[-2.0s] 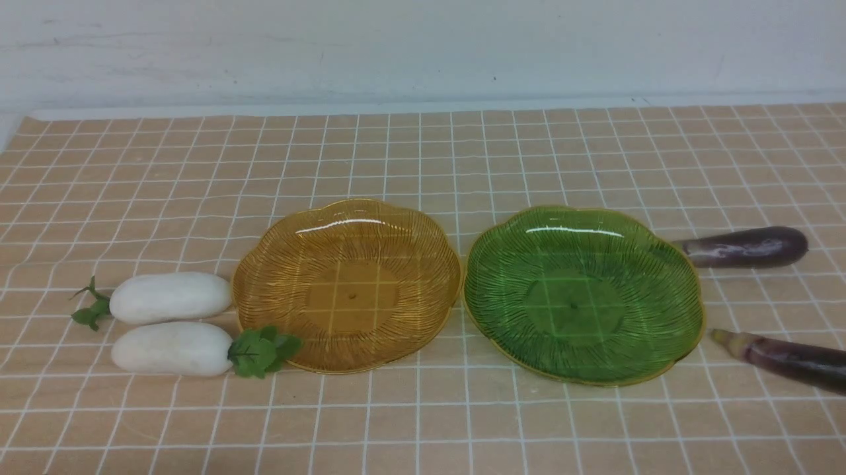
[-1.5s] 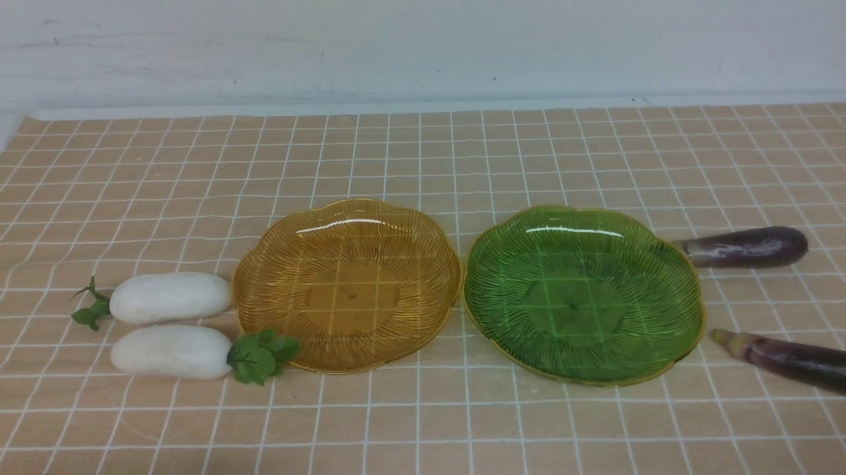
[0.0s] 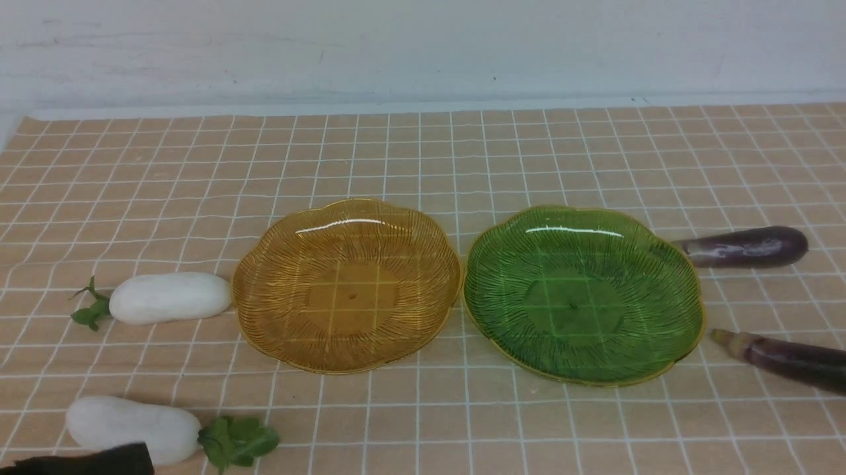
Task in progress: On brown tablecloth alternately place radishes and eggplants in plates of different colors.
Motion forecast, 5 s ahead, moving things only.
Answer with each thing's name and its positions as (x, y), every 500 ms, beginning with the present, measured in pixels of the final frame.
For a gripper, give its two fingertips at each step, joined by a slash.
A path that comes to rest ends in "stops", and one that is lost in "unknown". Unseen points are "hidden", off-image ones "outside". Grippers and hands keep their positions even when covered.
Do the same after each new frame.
dark glossy eggplant: (797, 362) (797, 362) (798, 362) (801, 347) (782, 267) (655, 254) (589, 278) (588, 293) (583, 300) stops
purple eggplant: (745, 248) (745, 248) (745, 248) (745, 248) (745, 248) (745, 248) (745, 248) (745, 248) (745, 248) (746, 233) (749, 162)
robot's right gripper: outside outside (804, 374)/(845, 348) (818, 375)/(842, 341) (825, 334)/outside (629, 238)/(663, 236) (565, 275)/(609, 267) (701, 199)/(711, 199) (747, 206)/(778, 228) (730, 236)/(772, 271) (749, 162)/(782, 175)

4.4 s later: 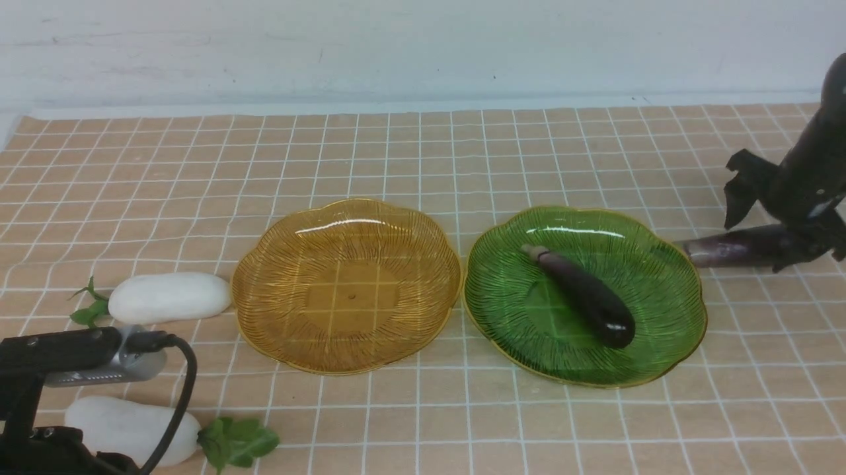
white radish with large leaves: (160, 434) (160, 434) (160, 434) (160, 434) (160, 434) (156, 437) (144, 442) (203, 344) (334, 290) (394, 294) (395, 293)
purple eggplant: (745, 247) (748, 176) (680, 217) (629, 269) (624, 273) stops
robot's left gripper: outside outside outside (8, 449)/(95, 421) (53, 453)/(106, 389) (112, 454)/(157, 397) (120, 424)/(155, 394) (315, 239)/(352, 234) (342, 217)/(380, 219) (176, 264)/(179, 265) (152, 265)/(194, 284)
robot's right gripper: (731, 232)/(775, 269) (760, 203)/(792, 219) (606, 239)/(634, 227) (583, 214)/(642, 201) (628, 204)/(671, 194) (621, 206)/(664, 196) (621, 206)/(664, 196) (714, 268)/(720, 266) (779, 310)/(779, 310) (773, 312)/(773, 312) (766, 299)/(766, 299)

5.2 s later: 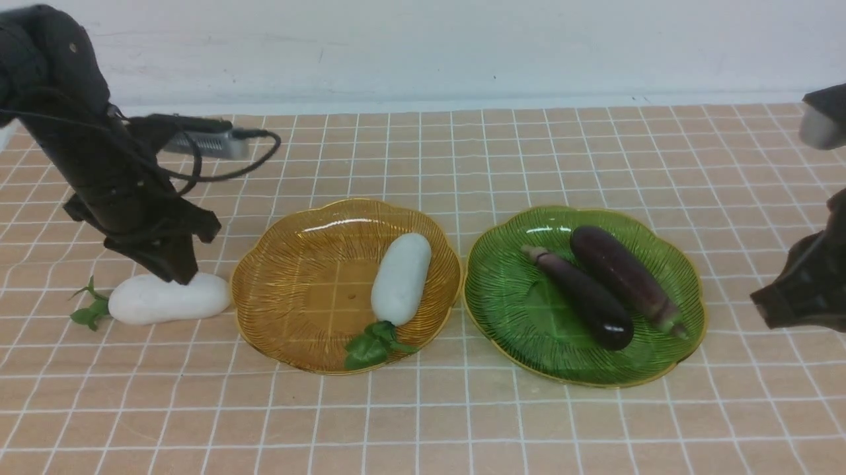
white radish with small leaves: (160, 298) (160, 298) (159, 300) (158, 302) (157, 301) (155, 291) (155, 235) (244, 257) (333, 280) stops
robot's left gripper: (155, 277)/(196, 298) (163, 286)/(182, 297) (155, 289)/(155, 289) (144, 270)/(171, 290) (153, 272)/(182, 304) (138, 239)/(160, 255) (238, 209)/(266, 205) (301, 262)/(344, 263) (311, 261)/(324, 263) (315, 262)/(315, 262) (305, 260)/(305, 260)
robot's right gripper: (765, 298)/(765, 298) (765, 297)/(765, 297) (764, 297)/(764, 296) (764, 297)/(764, 296) (758, 296)/(759, 296) (758, 296)/(758, 296) (756, 293)/(756, 293) (789, 325)/(789, 325) outside outside outside

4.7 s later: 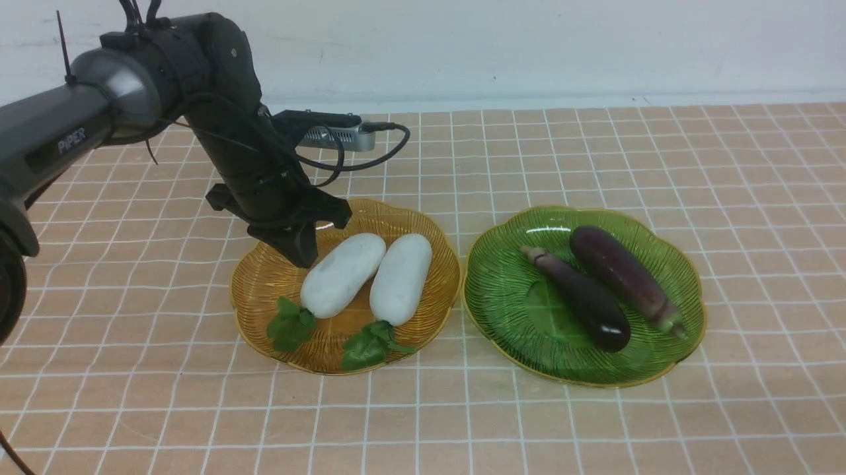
robot's left gripper: (314, 262)/(314, 262) (286, 238)/(286, 238) (250, 176)/(250, 176) (224, 134)/(224, 134) (107, 86)/(107, 86) (50, 398)/(50, 398) (128, 440)/(128, 440) (42, 454)/(42, 454) outside outside outside

